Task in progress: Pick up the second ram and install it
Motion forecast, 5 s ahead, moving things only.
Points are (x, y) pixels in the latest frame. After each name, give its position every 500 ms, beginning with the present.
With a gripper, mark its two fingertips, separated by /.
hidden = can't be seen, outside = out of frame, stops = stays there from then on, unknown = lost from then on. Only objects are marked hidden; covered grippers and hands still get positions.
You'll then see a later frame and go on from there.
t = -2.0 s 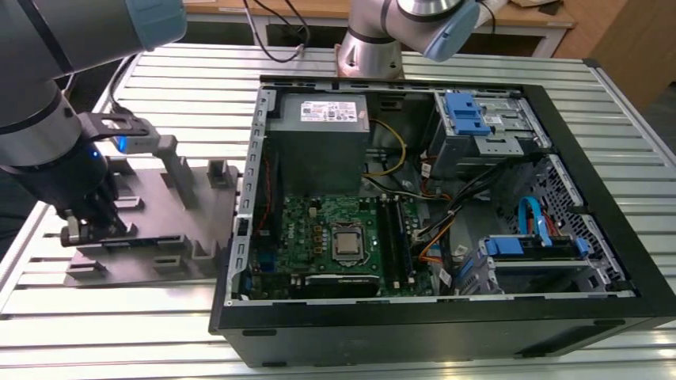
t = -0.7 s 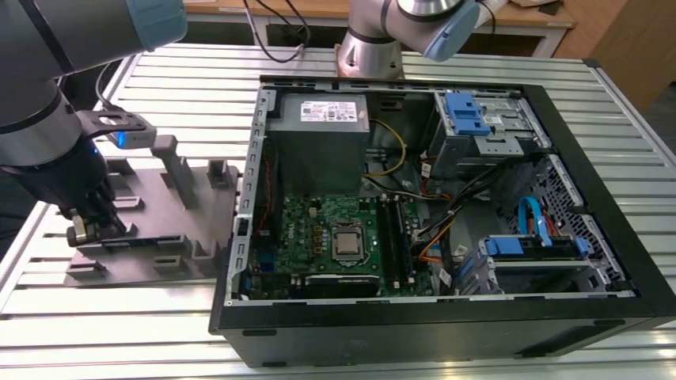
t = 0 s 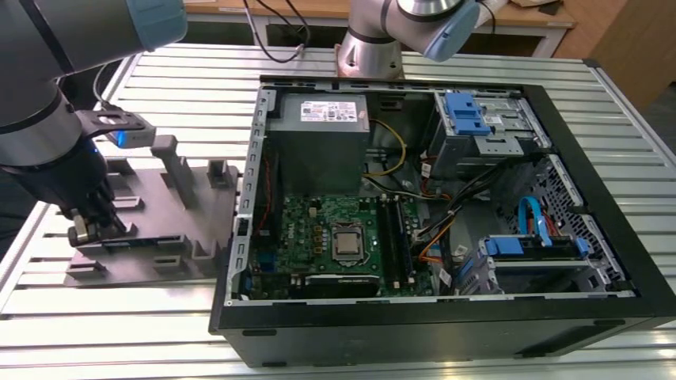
gripper: (116, 235)/(116, 235) (117, 235)/(117, 235) (118, 235)/(118, 236) (119, 236)/(119, 236) (119, 236)/(119, 236) (119, 235)/(119, 237) (121, 232)/(118, 241) (123, 233)/(120, 242) (126, 236)/(123, 245) stops

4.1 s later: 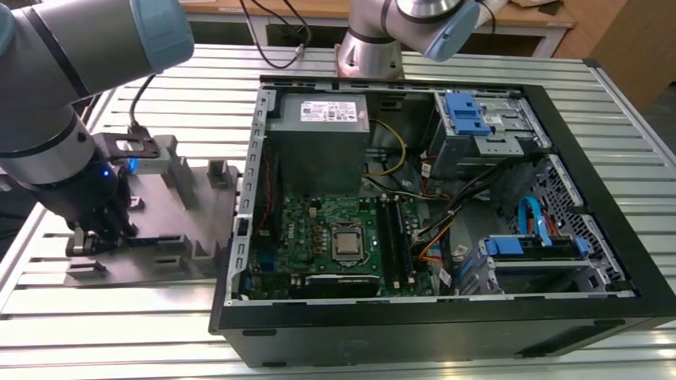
dark RAM stick: (131, 244) (131, 244) (131, 244) (131, 244) (131, 244) (130, 242) (128, 241) (127, 239) (125, 237) (123, 233) (120, 230)
gripper: (126, 237)/(123, 246) (127, 238)/(125, 247) (127, 237)/(125, 246) (126, 241)/(126, 243) (126, 240)/(126, 243) (127, 240)/(126, 242) (126, 240)/(125, 242) (124, 237)/(123, 239) (122, 234)/(121, 237) (119, 231)/(118, 233) (116, 227)/(115, 230)

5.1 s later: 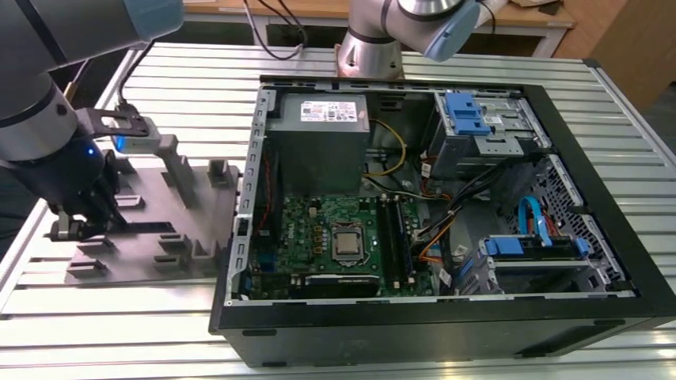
dark RAM stick: (119, 229) (117, 226) (114, 222) (111, 219) (109, 216) (106, 212) (103, 208) (100, 204) (97, 200) (94, 195) (88, 187)
gripper: (115, 227)/(115, 229) (113, 223)/(112, 226) (110, 220)/(109, 223) (107, 217)/(106, 219) (104, 213)/(103, 216) (101, 210)/(100, 212) (97, 205)/(97, 208) (94, 201)/(93, 203) (90, 196)/(89, 199) (85, 190)/(84, 193) (80, 184)/(79, 186)

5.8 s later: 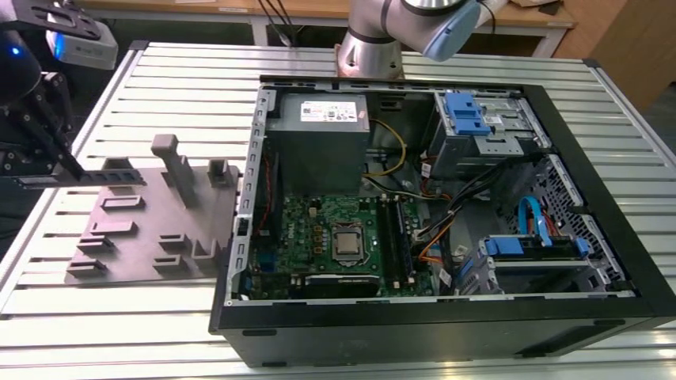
dark RAM stick: (81, 179) (76, 174) (71, 169) (66, 163) (61, 157) (56, 150) (51, 144) (45, 137) (39, 129) (32, 121) (26, 113)
gripper: (72, 175)/(71, 178) (68, 170)/(67, 172) (63, 165)/(62, 167) (58, 158)/(57, 161) (53, 152)/(52, 155) (48, 146)/(47, 149) (43, 140)/(41, 142) (37, 133)/(35, 135) (30, 125)/(29, 128) (24, 117)/(22, 120) (16, 108)/(15, 111)

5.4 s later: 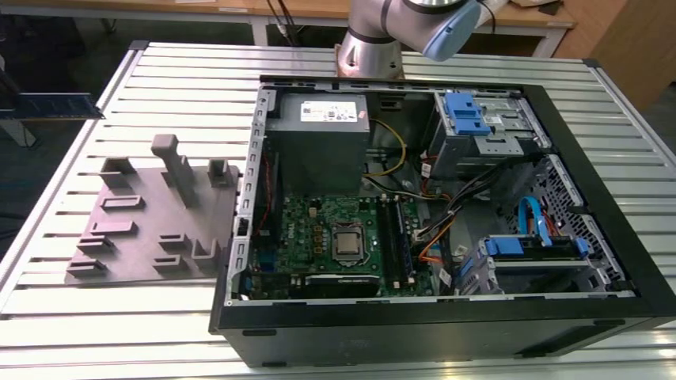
dark RAM stick: (21, 107) (15, 97) (9, 88) (3, 78) (0, 69) (0, 58) (0, 48) (0, 38) (0, 38) (5, 44) (32, 56)
gripper: (10, 101)/(9, 104) (3, 92)/(1, 95) outside outside outside outside outside outside outside outside (15, 49)/(13, 51)

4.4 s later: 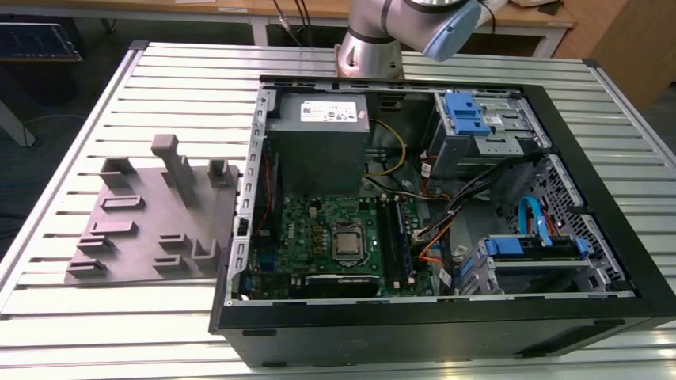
dark RAM stick: (0, 42) (26, 54) (56, 64) (89, 75) (119, 83) (149, 91) (180, 98) (209, 103) (236, 109) (262, 114) (287, 118)
gripper: outside (7, 46)/(5, 49) (46, 58)/(44, 61) (82, 69)/(81, 71) (116, 78)/(115, 81) (147, 86)/(146, 88) (176, 92)/(176, 95) (205, 99)/(204, 101) (231, 104)/(231, 107) (257, 110)/(257, 112) (282, 114)/(282, 116)

